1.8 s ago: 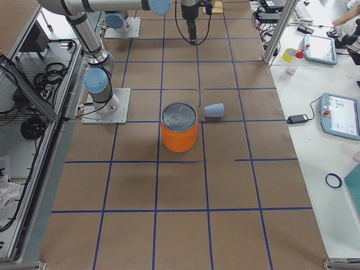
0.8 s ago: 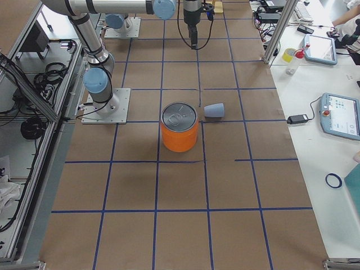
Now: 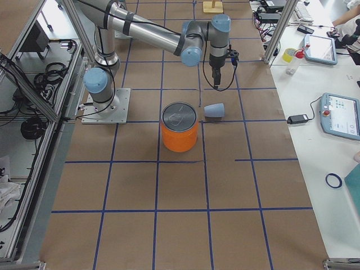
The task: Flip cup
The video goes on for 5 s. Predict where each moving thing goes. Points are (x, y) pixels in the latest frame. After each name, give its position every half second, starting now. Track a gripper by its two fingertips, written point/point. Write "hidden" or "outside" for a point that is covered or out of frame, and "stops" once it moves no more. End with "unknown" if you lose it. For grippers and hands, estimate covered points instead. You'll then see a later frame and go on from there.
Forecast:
light blue cup: (214, 110) (214, 110) (214, 110) (214, 110) (214, 108) (214, 94) (213, 80) (212, 66) (206, 58) (202, 54) (202, 53)
robot's right gripper: (214, 78)/(216, 89) (218, 94)/(220, 105) (219, 99)/(221, 111) (219, 105)/(220, 116) (220, 107)/(222, 118) (219, 108)/(220, 118) (221, 88)/(224, 98) (215, 61)/(222, 68) (204, 50)/(213, 55) (200, 51)/(211, 53) (198, 52)/(209, 52)

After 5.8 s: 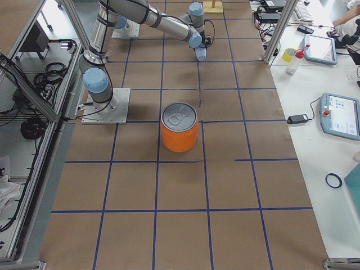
robot's left gripper: outside outside outside outside outside (192, 2)/(193, 6) (198, 18)/(200, 20) (200, 34)/(202, 34) (200, 43)/(202, 44) (200, 48)/(203, 48) (207, 44)/(208, 44)
robot's right gripper: (195, 51)/(206, 49) (194, 52)/(205, 51) (194, 52)/(206, 50) (195, 48)/(207, 46) (197, 42)/(210, 40) (201, 41)/(214, 44) (197, 37)/(205, 46) (198, 35)/(202, 46) (194, 25)/(196, 37) (192, 28)/(194, 40) (193, 31)/(196, 42)

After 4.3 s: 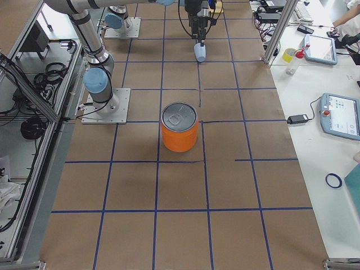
light blue cup: (200, 52) (202, 49) (207, 41) (214, 30) (215, 23) (217, 18) (215, 21) stops
robot's left gripper: (200, 46)/(203, 46) (204, 46)/(205, 46) (209, 41)/(210, 41) (217, 28)/(217, 28) (219, 17)/(219, 18) (219, 18)/(219, 19) (217, 21)/(217, 21) (217, 17)/(217, 21) (212, 3)/(212, 11) outside outside
robot's right gripper: (191, 27)/(194, 39) (193, 29)/(195, 40) (195, 33)/(197, 45) (197, 25)/(200, 37) (197, 24)/(200, 36) (199, 25)/(202, 36) (197, 29)/(200, 40) stops

